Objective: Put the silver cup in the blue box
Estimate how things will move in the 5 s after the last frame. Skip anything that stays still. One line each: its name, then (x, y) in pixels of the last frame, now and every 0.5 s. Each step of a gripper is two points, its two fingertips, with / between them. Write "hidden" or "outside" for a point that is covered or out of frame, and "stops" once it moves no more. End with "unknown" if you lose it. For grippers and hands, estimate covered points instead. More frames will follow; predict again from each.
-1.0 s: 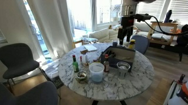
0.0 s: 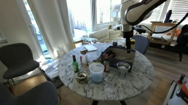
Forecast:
silver cup: (123, 70) (123, 70) (123, 70) (124, 69) (128, 67) (131, 63) (131, 54) (131, 44) (123, 45) (120, 44) (117, 46)
gripper: (128, 48)/(129, 53) (124, 49)/(127, 54) (118, 58)/(122, 63) (118, 63)/(120, 65) (120, 64)/(120, 64) (128, 56)/(129, 56) (129, 49)/(129, 50) (135, 38)/(135, 39) (125, 39)/(125, 39) (124, 41)/(124, 41) (118, 40)/(118, 40)

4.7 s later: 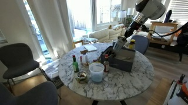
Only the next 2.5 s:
silver cup: (120, 44) (116, 48) (112, 51) (108, 55) (108, 57) (109, 57)
gripper: (124, 41)/(123, 41) (116, 41)/(115, 41) (115, 48)/(115, 48) (112, 50)/(112, 50) (112, 52)/(110, 52) (116, 46)/(111, 46)

